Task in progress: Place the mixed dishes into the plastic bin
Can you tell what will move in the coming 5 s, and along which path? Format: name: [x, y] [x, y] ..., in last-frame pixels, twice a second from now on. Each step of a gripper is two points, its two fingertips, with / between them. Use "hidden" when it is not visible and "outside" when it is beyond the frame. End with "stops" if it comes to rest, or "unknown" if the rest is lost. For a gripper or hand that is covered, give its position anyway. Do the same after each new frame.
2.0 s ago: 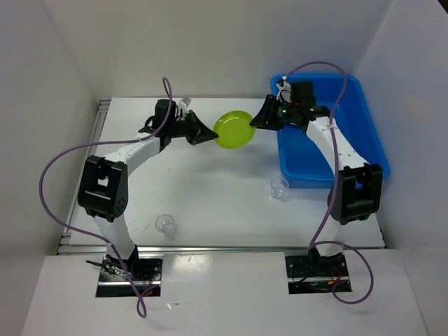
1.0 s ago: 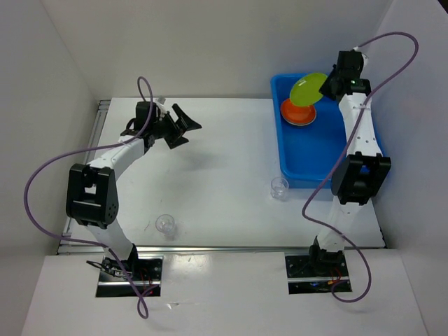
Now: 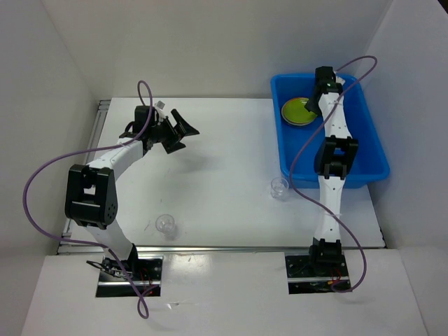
clear plastic cup: [279, 188] [279, 188] [279, 188] [279, 188] [279, 188] [279, 188] [275, 185] [261, 172] [311, 116] [334, 150] [332, 147]
robot's left gripper: [186, 145]/[198, 133] [179, 153]/[194, 144] [175, 159]/[191, 151] [176, 161]/[192, 153] [177, 162]/[193, 154] stops
robot's right gripper: [310, 112]/[318, 116] [304, 122]/[317, 128] [262, 178]/[275, 178] [262, 192]/[272, 193] [265, 189]/[274, 189] [265, 182]/[275, 182] [268, 182]/[268, 182] [253, 155]/[253, 155] [318, 116]/[318, 116] [330, 142]/[330, 142] [326, 130]/[333, 133]

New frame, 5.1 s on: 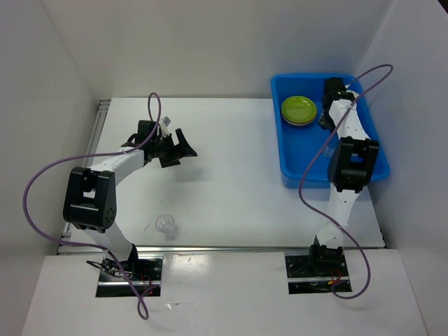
clear plastic cup: [166, 225] [166, 225] [166, 225] [166, 225] [168, 223] [183, 206] [276, 105] [330, 122] [336, 131] [332, 140] [330, 140]
robot's left gripper: [180, 162]/[196, 154] [170, 163]/[187, 155] [119, 154]/[138, 141] [117, 165]/[136, 152] [117, 167]/[137, 154] [118, 167]/[137, 154] [129, 174]/[147, 162] [137, 175]/[156, 164] [139, 177]/[158, 167] [140, 177]/[159, 167] [143, 177]/[161, 167]
robot's right gripper: [326, 130]/[333, 133] [244, 118]/[259, 119] [187, 206]/[200, 200] [174, 220]/[185, 214] [167, 216]/[174, 212] [181, 204]/[181, 204] [306, 106]/[306, 106] [345, 125]/[345, 125] [345, 131]/[345, 131] [337, 139]/[340, 140] [335, 110]/[354, 120]

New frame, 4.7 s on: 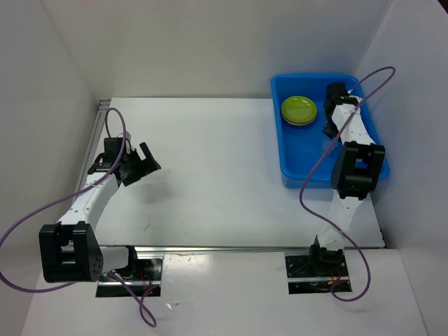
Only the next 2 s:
robot's left gripper: [140, 177]/[159, 167] [143, 177]/[162, 167] [130, 173]/[150, 161] [112, 194]/[127, 175] [99, 210]/[111, 191]
robot's right gripper: [334, 138]/[341, 141] [329, 101]/[352, 114] [298, 156]/[318, 162] [285, 207]/[296, 204] [291, 192]/[299, 201]

